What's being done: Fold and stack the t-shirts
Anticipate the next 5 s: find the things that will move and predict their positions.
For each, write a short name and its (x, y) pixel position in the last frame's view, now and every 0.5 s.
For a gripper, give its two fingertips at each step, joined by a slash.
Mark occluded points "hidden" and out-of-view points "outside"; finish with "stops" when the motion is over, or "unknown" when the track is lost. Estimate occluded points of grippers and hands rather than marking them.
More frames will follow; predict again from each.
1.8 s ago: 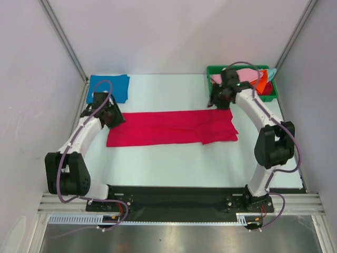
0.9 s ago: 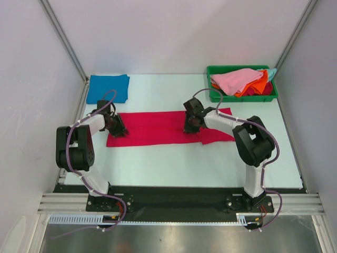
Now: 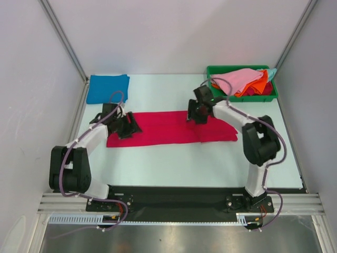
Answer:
robot's left gripper: (133, 136)/(142, 131) (185, 141)/(191, 138) (198, 137)/(203, 134) (199, 139)/(204, 136) (201, 139)/(206, 137) (202, 137)/(202, 137) (197, 121)/(198, 121) (196, 115)/(197, 115) (195, 113)/(195, 113) (193, 119)/(194, 119) (192, 126)/(193, 125)
robot's right gripper: (187, 121)/(196, 123) (234, 121)/(242, 128) (237, 127)/(243, 134) (235, 129)/(240, 136) (235, 130)/(238, 135) (236, 128)/(236, 128) (231, 114)/(231, 114) (228, 106)/(228, 106) (223, 102)/(223, 102) (228, 111)/(228, 111) (229, 119)/(229, 119)

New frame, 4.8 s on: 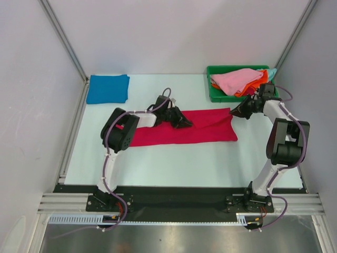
robot's left gripper: (192, 125)/(192, 124) (191, 128)/(196, 124) (194, 126)/(198, 123) (194, 128)/(198, 126) (197, 126)/(198, 126) (195, 120)/(195, 120) (195, 131)/(195, 131) (195, 135)/(195, 135) (190, 122)/(194, 121) (197, 129)/(200, 128) (193, 129)/(197, 127)
robot's right gripper: (230, 113)/(230, 113) (229, 123)/(229, 123) (229, 122)/(229, 122) (229, 121)/(229, 121) (229, 119)/(229, 119) (230, 115)/(230, 115) (230, 123)/(230, 123) (231, 130)/(231, 130) (232, 114)/(237, 117) (217, 120)/(218, 120) (226, 115)/(231, 120)

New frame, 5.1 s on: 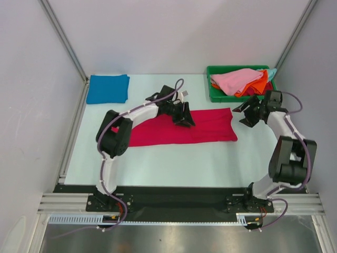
red t-shirt: (173, 127) (173, 127) (173, 127) (173, 127) (174, 127) (174, 127) (174, 127) (174, 128) (174, 130) (175, 132) (177, 136)
robot's left gripper: (190, 126)/(195, 125) (168, 134)/(172, 133) (161, 135)/(165, 134) (155, 137)/(160, 135) (143, 140)/(148, 138) (115, 144)/(122, 138) (109, 151)/(115, 144) (112, 145)/(112, 145) (117, 153)/(117, 153) (125, 162)/(125, 162) (130, 171)/(130, 171)
robot's right gripper: (233, 111)/(240, 121) (228, 134)/(234, 149) (228, 131)/(231, 141) (230, 137)/(230, 137) (232, 133)/(232, 133) (235, 125)/(245, 138) (230, 130)/(241, 143) (228, 134)/(239, 147) (224, 134)/(236, 146) (216, 121)/(231, 131) (201, 124)/(217, 130)

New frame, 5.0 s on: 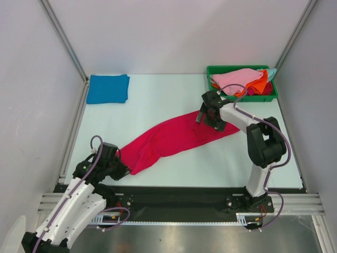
red t-shirt: (177, 137) (176, 139) (173, 140) (171, 142) (169, 143) (169, 143) (169, 143) (169, 143) (169, 143) (168, 143) (165, 143)
robot's left gripper: (130, 171)/(130, 171) (125, 172)/(125, 172) (118, 171)/(118, 171) (128, 173)/(130, 171) (122, 163)/(130, 158) (160, 113)/(168, 113) (187, 104)/(192, 106) (193, 110)/(197, 111) (195, 112)/(196, 112) (193, 111)/(193, 111) (184, 109)/(184, 109)
robot's right gripper: (201, 124)/(217, 130) (196, 125)/(211, 129) (185, 125)/(201, 127) (184, 126)/(200, 127) (196, 114)/(213, 116) (225, 121)/(235, 132) (226, 121)/(233, 130) (227, 125)/(233, 133) (225, 125)/(230, 134) (221, 126)/(226, 134) (214, 123)/(214, 123)

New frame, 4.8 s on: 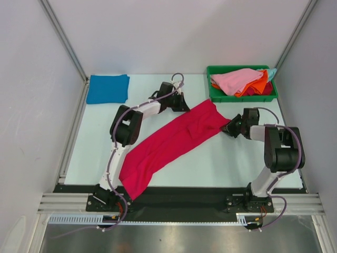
red t-shirt: (168, 143) (162, 143) (159, 139) (161, 131) (161, 131) (161, 131) (161, 131) (161, 131) (161, 131) (163, 132) (168, 136)
robot's left gripper: (189, 110)/(189, 110) (172, 109)/(172, 109) (161, 99)/(161, 99) (158, 90)/(159, 89) (135, 80)/(142, 78) (127, 142)/(135, 140) (127, 154)/(134, 153) (126, 156)/(134, 155) (127, 156)/(134, 155) (127, 157)/(135, 156) (138, 165)/(145, 163)
robot's right gripper: (220, 128)/(221, 129) (205, 116)/(206, 116) (191, 100)/(192, 100) (187, 87)/(188, 88) (193, 80)/(201, 86) (176, 147)/(188, 151) (161, 183)/(172, 185) (155, 179)/(163, 181) (159, 180)/(167, 182) (169, 181)/(169, 181) (190, 190)/(190, 190)

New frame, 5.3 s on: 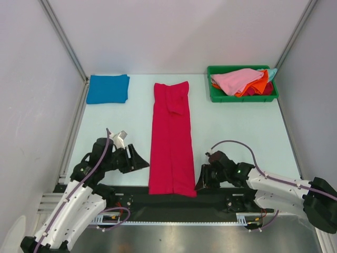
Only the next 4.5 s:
robot's left gripper: (142, 167)/(149, 164) (145, 128)/(153, 125) (153, 98)/(160, 95) (152, 91)/(158, 87) (158, 87)/(158, 86) (153, 86)/(157, 82) (152, 84)/(158, 81) (178, 104)/(181, 102) (176, 105)/(179, 104) (173, 110)/(175, 109)
robot's right gripper: (195, 189)/(199, 190) (189, 126)/(198, 129) (189, 94)/(196, 97) (187, 87)/(192, 90) (186, 84)/(186, 84) (187, 80)/(190, 84) (192, 79)/(197, 84) (182, 88)/(182, 88) (178, 89)/(178, 90) (175, 91)/(175, 92)

